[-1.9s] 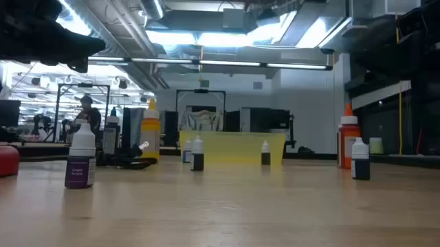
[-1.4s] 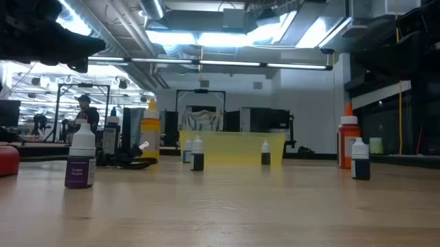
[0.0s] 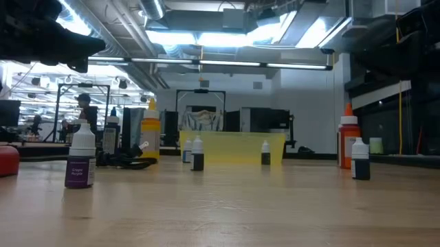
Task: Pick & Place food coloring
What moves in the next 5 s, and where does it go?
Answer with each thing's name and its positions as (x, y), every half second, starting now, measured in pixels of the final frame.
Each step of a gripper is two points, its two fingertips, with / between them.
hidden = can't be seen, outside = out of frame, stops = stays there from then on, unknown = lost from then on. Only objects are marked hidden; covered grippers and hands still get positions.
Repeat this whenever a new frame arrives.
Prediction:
robot's left gripper: (104, 45)/(104, 45) (104, 45)/(104, 45) (104, 45)/(104, 45) (104, 45)/(104, 45) (104, 45)/(103, 45) (104, 42)/(104, 42) (107, 38)/(106, 36) (119, 28)/(117, 21) (131, 19)/(137, 14) (148, 65)/(157, 63) (144, 96)/(155, 96)

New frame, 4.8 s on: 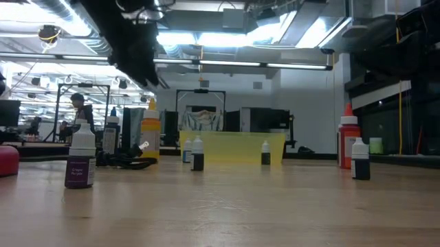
small dark dropper bottle: hidden hidden hidden hidden hidden hidden hidden hidden (159, 93) (190, 107) (195, 128)
robot's left gripper: (147, 87)/(157, 86) (146, 111)/(156, 112) (149, 128)/(160, 130) (147, 147)/(158, 149) (149, 148)/(157, 150) (152, 149)/(154, 149) (150, 132)/(152, 132) (146, 105)/(148, 104) (164, 92)/(165, 92) (196, 106)/(197, 106) (198, 129)/(199, 130)

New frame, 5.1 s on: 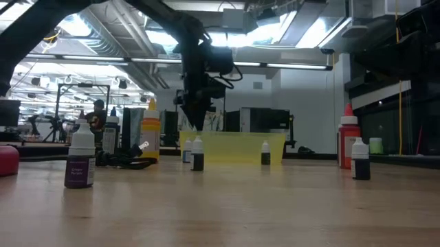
robot's left gripper: (199, 132)/(200, 132) (195, 142)/(197, 142) (195, 146)/(197, 146) (194, 146)/(199, 146) (195, 134)/(200, 133) (203, 100)/(212, 98) (215, 88)/(219, 80) (216, 108)/(222, 102) (202, 124)/(210, 121) (163, 129)/(164, 124) (166, 122)/(163, 117)

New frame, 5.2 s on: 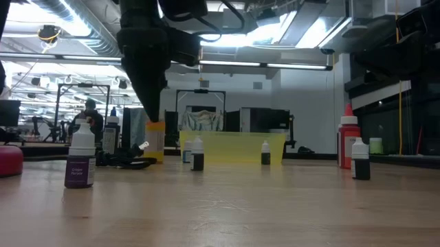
robot's left gripper: (157, 122)/(156, 117) (147, 125)/(149, 121) (119, 125)/(123, 113) (90, 129)/(99, 113) (63, 123)/(92, 108) (59, 119)/(106, 111) (67, 120)/(122, 112) (62, 134)/(122, 126) (63, 144)/(128, 134) (47, 148)/(113, 138) (46, 152)/(99, 146)

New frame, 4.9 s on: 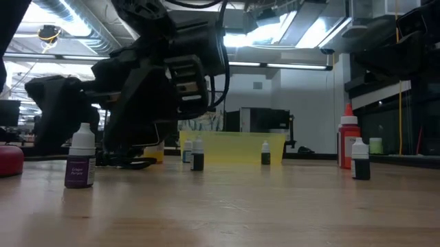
small purple food coloring bottle: (81, 158) (85, 158) (92, 157) (101, 145) (107, 106) (112, 99) (128, 99) (143, 99) (182, 104) (201, 124) (198, 137)
robot's left gripper: (44, 153)/(102, 146) (59, 153)/(90, 149) (79, 152)/(94, 149) (90, 140)/(102, 137) (98, 104)/(106, 100) (106, 98)/(111, 95) (131, 84)/(135, 81) (137, 97)/(141, 96) (179, 104)/(182, 103) (198, 125)/(201, 124) (193, 139)/(195, 139)

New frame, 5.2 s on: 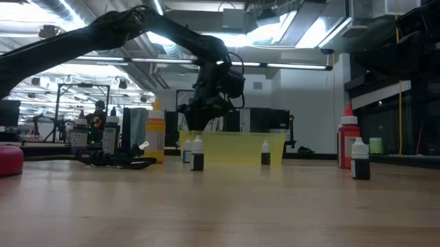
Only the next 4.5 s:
robot's left gripper: (193, 139)/(195, 139) (195, 139)/(198, 139) (194, 139)/(197, 139) (188, 143)/(191, 143) (185, 145)/(188, 145) (184, 146)/(188, 146) (187, 144)/(192, 143) (193, 128)/(202, 127) (203, 91)/(213, 90) (198, 58)/(207, 55)

